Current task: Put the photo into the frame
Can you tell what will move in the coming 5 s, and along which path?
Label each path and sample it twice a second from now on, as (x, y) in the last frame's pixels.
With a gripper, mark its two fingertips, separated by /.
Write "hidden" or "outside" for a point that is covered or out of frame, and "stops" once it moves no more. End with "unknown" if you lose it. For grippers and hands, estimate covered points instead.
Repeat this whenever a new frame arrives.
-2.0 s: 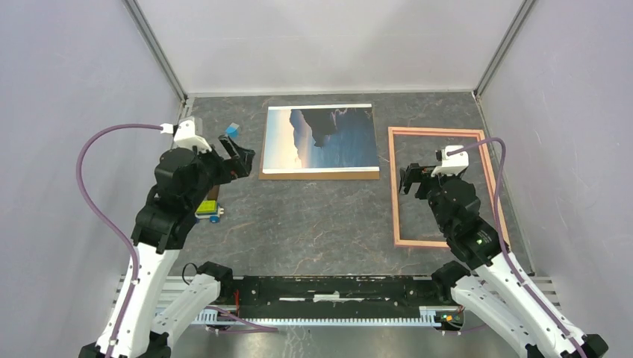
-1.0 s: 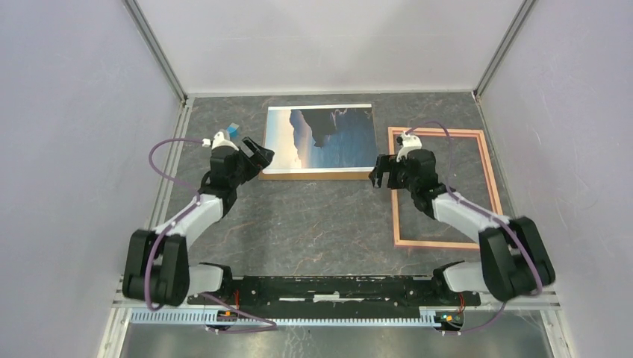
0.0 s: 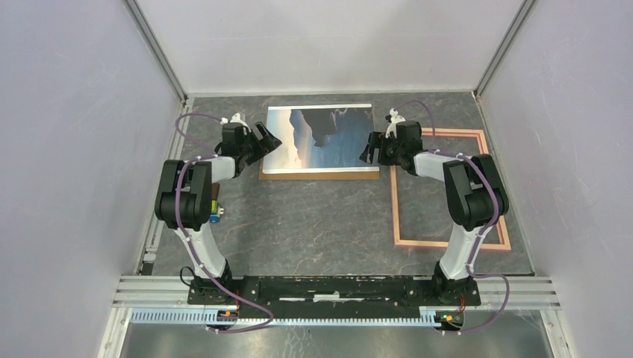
robot's left gripper: (263, 153)/(280, 142) (267, 151)/(282, 141) (267, 151)/(283, 141) (263, 158)/(280, 148) (256, 162)/(274, 151) (261, 159)/(277, 147) (260, 160)/(276, 149) (256, 166)/(273, 154) (268, 162)/(284, 150) stops

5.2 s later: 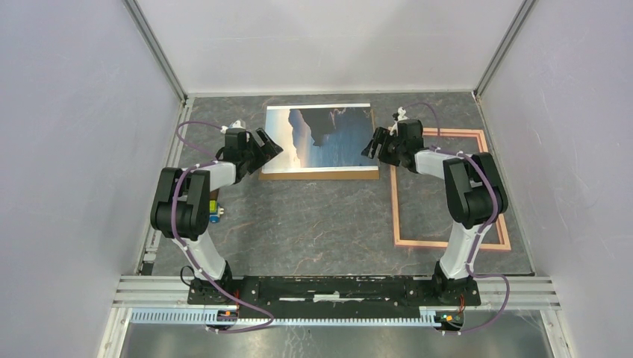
clear plastic sheet: (319, 138) (319, 138) (319, 138) (321, 139) (323, 141) (324, 142) (324, 142) (324, 145) (326, 144) (329, 146) (339, 154)
robot's left gripper: (264, 162)/(280, 150) (263, 162)/(280, 150) (263, 162)/(280, 149) (265, 162)/(282, 150) (271, 161)/(288, 149) (270, 161)/(287, 149) (269, 161)/(286, 149) (268, 161)/(285, 148) (270, 162)/(287, 151) (289, 185)/(302, 168) (318, 200)/(322, 181)
robot's right gripper: (363, 153)/(379, 158) (367, 147)/(380, 154) (372, 152)/(377, 161) (374, 161)/(377, 169) (375, 174)/(382, 182) (368, 172)/(381, 181) (364, 172)/(375, 182) (363, 179)/(368, 188) (364, 175)/(365, 176) (362, 172)/(362, 172) (365, 182)/(365, 182)

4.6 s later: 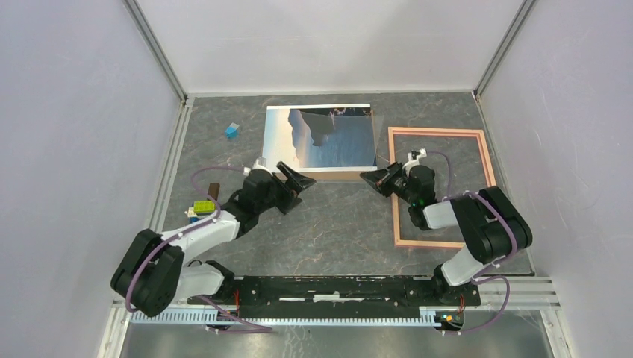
clear plastic sheet: (330, 147) (341, 156) (346, 160) (358, 162) (369, 163) (381, 165) (393, 166) (404, 167) (416, 169) (428, 170) (440, 172)
robot's left gripper: (300, 196)/(312, 179) (324, 196)/(325, 178) (323, 182)/(321, 174) (320, 177)/(320, 177) (340, 163)/(340, 163) (380, 149)/(380, 149) (416, 145)/(416, 145) (441, 154)/(441, 154) (442, 166)/(442, 166) (423, 160)/(423, 160) (425, 166)/(425, 166)
robot's right gripper: (362, 174)/(362, 174) (366, 183)/(366, 183) (371, 188)/(371, 188) (376, 187)/(383, 197) (411, 164)/(439, 166) (463, 151)/(502, 154) (480, 149)/(521, 156) (480, 151)/(520, 158) (491, 153)/(538, 160) (475, 157)/(519, 162) (472, 159)/(516, 163)

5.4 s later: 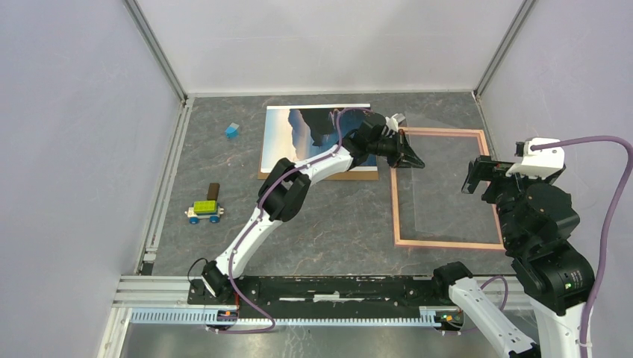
robot's left gripper: (424, 166)/(424, 166) (421, 168)/(421, 168) (419, 170)/(419, 170) (437, 153)/(437, 153) (445, 148)/(445, 148) (431, 166)/(431, 166) (420, 173)/(420, 173) (417, 175)/(417, 175) (415, 175)/(415, 175) stops

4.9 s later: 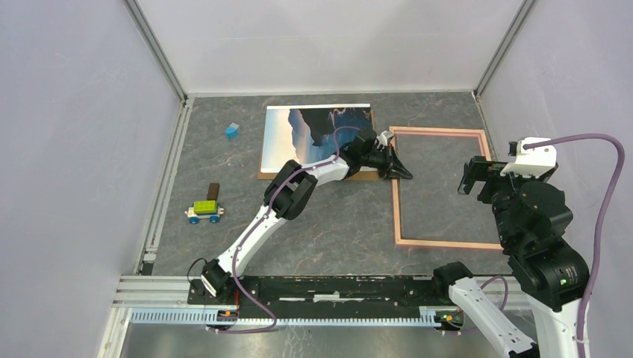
robot's left gripper: (412, 177)/(412, 177) (411, 177)/(411, 177) (410, 177)/(410, 177) (409, 177)/(409, 177) (412, 176)/(412, 176) (410, 175)/(414, 171) (407, 178)/(417, 170) (409, 181)/(423, 173) (407, 182)/(425, 173) (403, 185)/(424, 178) (401, 188)/(418, 183)

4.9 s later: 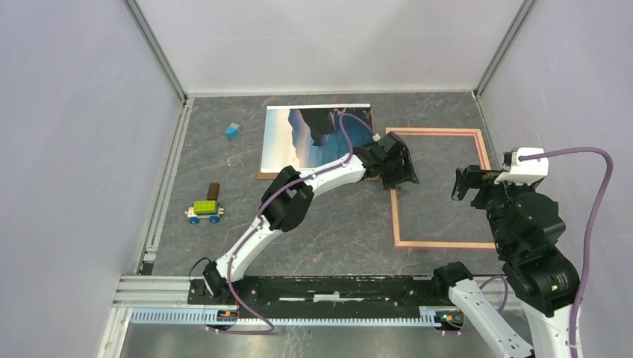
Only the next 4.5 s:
clear plastic sheet: (441, 185) (441, 184) (440, 184) (424, 181) (406, 178) (405, 178) (405, 179) (405, 180) (404, 175) (403, 164)
robot's left gripper: (401, 188)/(418, 183) (409, 189)/(416, 186) (409, 176)/(409, 176) (396, 162)/(396, 162) (361, 171)/(361, 171) (362, 169)/(365, 166) (360, 172)/(364, 167) (363, 176)/(369, 169) (366, 174)/(366, 173) (369, 161)/(369, 161)
robot's right gripper: (458, 166)/(499, 168) (460, 168)/(501, 170) (461, 165)/(502, 167) (442, 166)/(480, 166) (404, 182)/(435, 176) (409, 179)/(437, 179) (433, 177)/(457, 186) (427, 181)/(449, 191) (420, 184)/(442, 192) (416, 155)/(443, 158)

